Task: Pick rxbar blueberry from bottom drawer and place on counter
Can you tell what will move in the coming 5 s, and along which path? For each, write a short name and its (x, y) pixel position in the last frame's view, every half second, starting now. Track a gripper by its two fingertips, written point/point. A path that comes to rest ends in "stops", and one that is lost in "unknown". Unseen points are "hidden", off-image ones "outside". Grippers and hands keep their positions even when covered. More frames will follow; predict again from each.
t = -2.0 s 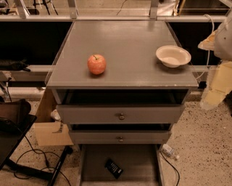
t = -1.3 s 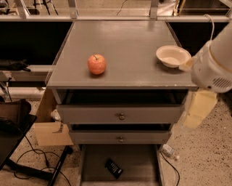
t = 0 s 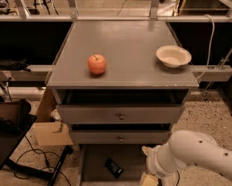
robot gripper: (144, 185)/(142, 147) (139, 185)/(141, 149) (135, 185)/(140, 150) (131, 185)/(139, 150) (129, 182)/(139, 149) (126, 180)/(138, 150) (122, 179)/(135, 151) (119, 179)/(133, 152) (114, 182)/(129, 157) (111, 181)/(126, 157) (109, 181)/(125, 157)

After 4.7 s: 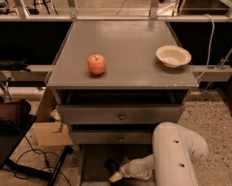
dark blue snack bar: (114, 169) (114, 169) (114, 168) (114, 168) (114, 168) (116, 165) (117, 164) (117, 165) (117, 167) (124, 167) (124, 161)
robot gripper: (110, 181)/(125, 157) (108, 182)/(124, 157) (108, 180)/(124, 158) (109, 179)/(124, 158) (108, 178)/(124, 158) (111, 172)/(120, 160) (112, 169)/(119, 161) (113, 170)/(119, 161) (115, 173)/(119, 162) (122, 172)/(125, 160) (122, 167)/(125, 154)

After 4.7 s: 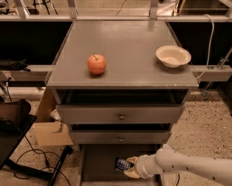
dark blue snack bar: (126, 166) (123, 158) (121, 151) (118, 144) (109, 131) (98, 107) (98, 79) (105, 51) (117, 29) (115, 22) (108, 31)
robot gripper: (124, 172)/(127, 159) (122, 165)/(125, 151) (120, 157)/(123, 144) (116, 151)/(121, 137) (107, 138)/(111, 123) (97, 114)/(100, 100) (96, 85)/(99, 73) (102, 58)/(106, 46) (115, 37)/(119, 25) (112, 30)/(117, 19) (106, 37)/(111, 26)

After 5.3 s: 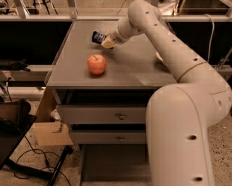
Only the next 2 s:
dark blue snack bar: (104, 40) (104, 39) (104, 41) (104, 44) (104, 46)
robot gripper: (102, 45)/(107, 35) (102, 44)/(107, 34) (102, 45)/(108, 29) (101, 47)/(110, 22) (100, 49)/(111, 14)

